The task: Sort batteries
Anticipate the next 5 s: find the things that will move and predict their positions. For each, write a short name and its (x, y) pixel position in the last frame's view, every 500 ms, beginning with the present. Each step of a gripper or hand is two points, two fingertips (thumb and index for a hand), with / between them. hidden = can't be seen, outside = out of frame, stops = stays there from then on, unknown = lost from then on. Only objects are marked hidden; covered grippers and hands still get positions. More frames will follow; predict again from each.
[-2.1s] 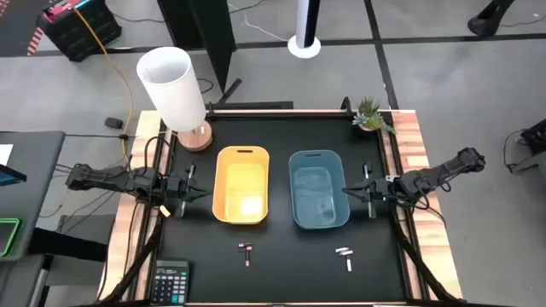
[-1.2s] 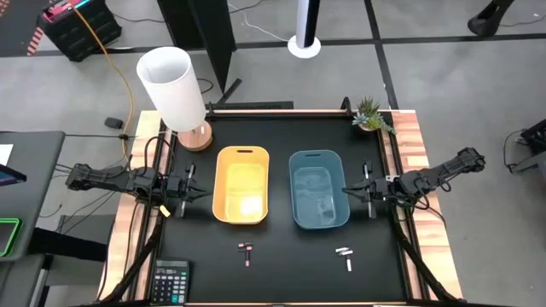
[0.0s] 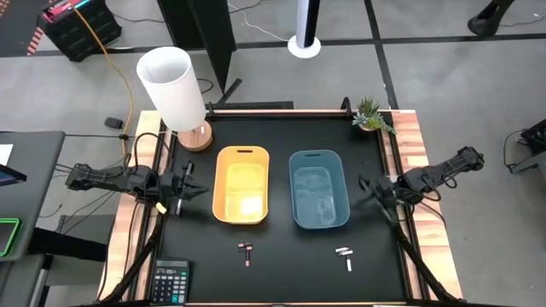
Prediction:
left gripper: (210, 188)/(210, 190) (210, 185)/(210, 187) (210, 178)/(210, 180) (212, 181)/(211, 188) (212, 183)/(209, 197) (212, 184)/(209, 198) (212, 184)/(209, 198) (212, 184)/(209, 198) (212, 186)/(209, 199) (212, 189)/(210, 202) (212, 193)/(210, 205)
right gripper: (352, 205)/(353, 206) (354, 223)/(355, 224) (342, 237)/(342, 239) (342, 250)/(337, 255) (352, 257)/(343, 262) (352, 262)/(345, 266) (351, 263)/(347, 266) (350, 263)/(346, 266) (343, 250)/(340, 253) (330, 217)/(328, 220) (316, 183)/(315, 187)

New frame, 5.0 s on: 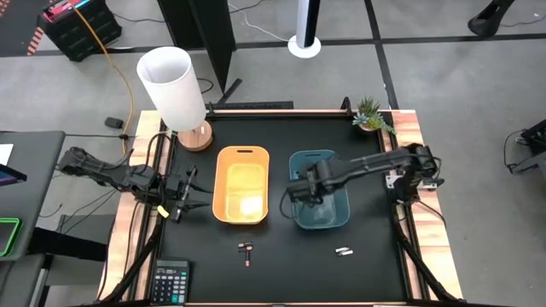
left gripper: (212, 193)/(210, 205) (220, 198)/(217, 210) (227, 203)/(225, 216) (233, 207)/(231, 220) stops
right gripper: (316, 183)/(315, 187) (319, 181)/(318, 187) (322, 179)/(322, 187) (327, 184)/(327, 194) (342, 219)/(342, 229) (350, 246)/(349, 258) stops

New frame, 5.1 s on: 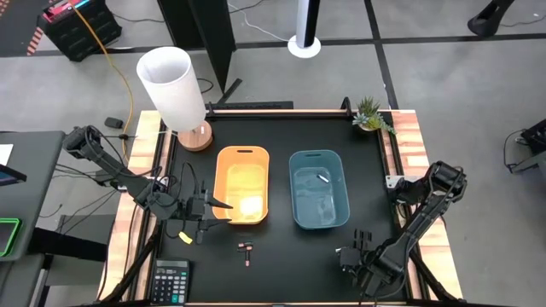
silver battery: hidden hidden (346, 253) (346, 253) (345, 253) (345, 252) hidden hidden hidden hidden (313, 201)
silver battery: (342, 249) (342, 249) (342, 249) (342, 249) (341, 244) (339, 238) (337, 232) (336, 229) (335, 229) hidden hidden
green mop: hidden hidden hidden hidden hidden hidden hidden hidden (493, 286) (487, 227) (477, 162)
right gripper: (347, 250)/(347, 258) (347, 250)/(347, 258) (349, 250)/(348, 258) (350, 251)/(349, 259) (347, 250)/(346, 258) (345, 249)/(345, 257) (345, 250)/(345, 256) (344, 251)/(344, 255) (342, 252)/(342, 256) (328, 221)/(327, 225) (324, 207)/(321, 213)

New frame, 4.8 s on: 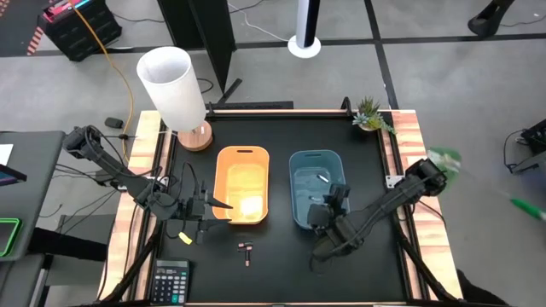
silver battery: (316, 199) (309, 204) (305, 207) (302, 205) stops
silver battery: hidden hidden (335, 229) (335, 229) (335, 229) hidden hidden hidden hidden (336, 241) (329, 217)
green mop: (482, 183) (469, 129) (447, 78) (412, 31) (377, 6) hidden hidden hidden hidden (339, 1) (345, 18)
right gripper: (317, 197)/(316, 201) (333, 222)/(328, 232) (342, 234)/(334, 247) (342, 228)/(330, 239) (340, 226)/(329, 234) (338, 225)/(328, 230) (337, 224)/(328, 229) (336, 225)/(331, 229) (338, 229)/(333, 234) (338, 236)/(333, 240) (331, 215)/(327, 219)
human hand: outside outside (480, 132)/(482, 138) (439, 57)/(441, 62) outside outside outside outside outside outside outside

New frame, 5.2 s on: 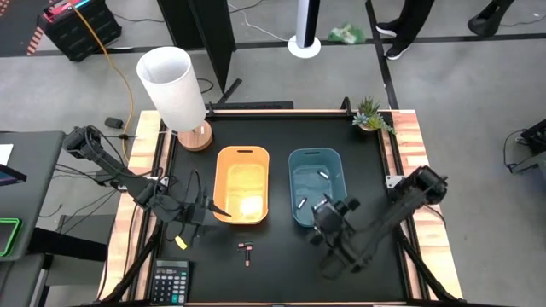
silver battery: (325, 200) (329, 185) (320, 183) (313, 181) stops
green mop: (350, 29) (363, 61) (375, 59) (361, 53) (405, 64) (455, 94) (491, 153) hidden hidden hidden hidden
left gripper: (231, 216)/(227, 229) (229, 220)/(224, 233) (232, 241)/(226, 252) (246, 255)/(237, 262) (253, 256)/(242, 262) (252, 256)/(243, 261) (251, 257)/(244, 261) (250, 258)/(245, 261) (249, 258)/(245, 260) (258, 251)/(255, 253) (259, 220)/(256, 223)
right gripper: (327, 199)/(322, 203) (327, 182)/(310, 199) (323, 191)/(307, 209) (321, 199)/(306, 218) stops
human hand: outside outside outside outside outside (466, 46)/(472, 52) (499, 67)/(507, 71) outside outside outside outside

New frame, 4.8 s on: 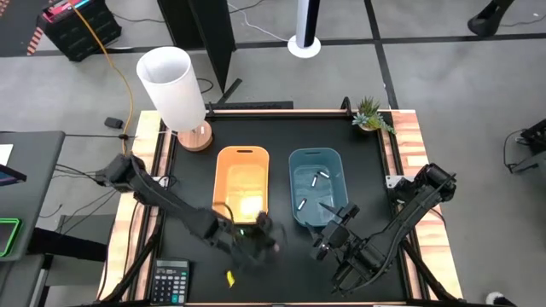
left gripper: (270, 239)/(266, 241) (243, 193)/(241, 196) (242, 212)/(241, 219) (242, 232)/(241, 241) (242, 244)/(241, 255) (243, 245)/(242, 254) (243, 246)/(242, 254) (244, 247)/(243, 255) (244, 248)/(243, 256) stops

